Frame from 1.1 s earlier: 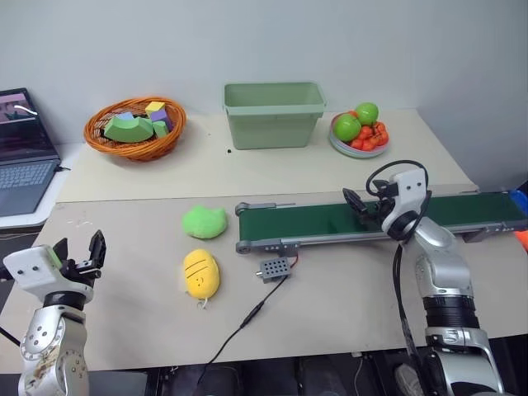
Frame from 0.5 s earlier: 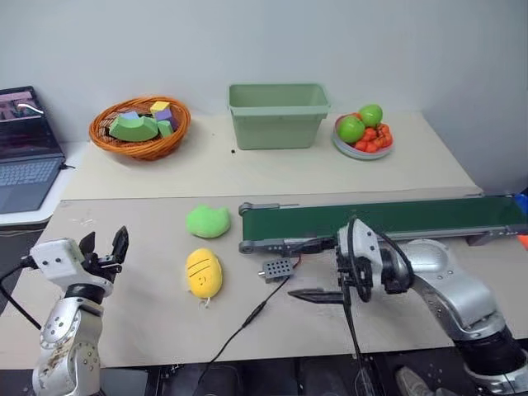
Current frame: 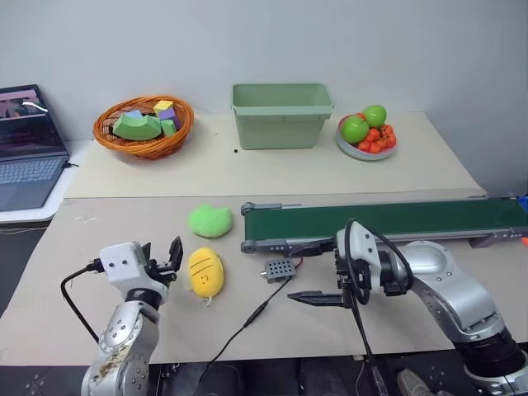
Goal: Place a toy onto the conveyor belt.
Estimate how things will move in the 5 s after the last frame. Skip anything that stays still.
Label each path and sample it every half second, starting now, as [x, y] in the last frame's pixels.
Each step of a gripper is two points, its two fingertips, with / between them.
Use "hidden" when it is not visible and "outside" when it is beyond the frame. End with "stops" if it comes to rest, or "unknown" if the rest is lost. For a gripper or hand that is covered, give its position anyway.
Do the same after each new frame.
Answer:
yellow plush toy: [206, 272] [206, 272] [206, 272] [198, 266] [185, 226] [223, 184] [251, 223] [276, 220] [310, 218] [356, 214] [402, 212]
left gripper: [150, 243]/[179, 237] [173, 263]/[200, 259] [187, 265]/[211, 262] [185, 259]/[196, 256] [174, 218]/[185, 218] [215, 168]/[227, 176] [247, 204]/[254, 217] [255, 195]/[260, 218] [260, 192]/[267, 218] [260, 195]/[268, 220] [248, 198]/[260, 222]
right gripper: [287, 295]/[289, 253] [294, 295]/[296, 254] [296, 292]/[299, 253] [294, 289]/[299, 250] [292, 282]/[299, 244] [290, 277]/[300, 239] [292, 275]/[304, 240] [293, 272]/[307, 238] [294, 269]/[307, 235] [295, 266]/[307, 232] [293, 265]/[305, 231]

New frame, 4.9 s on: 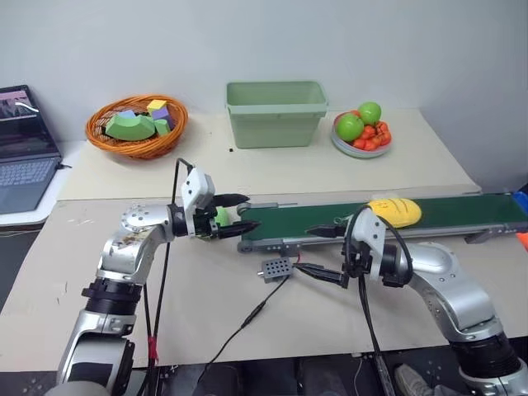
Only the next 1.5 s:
yellow plush toy: [394, 213] [435, 210] [473, 207] [511, 205]

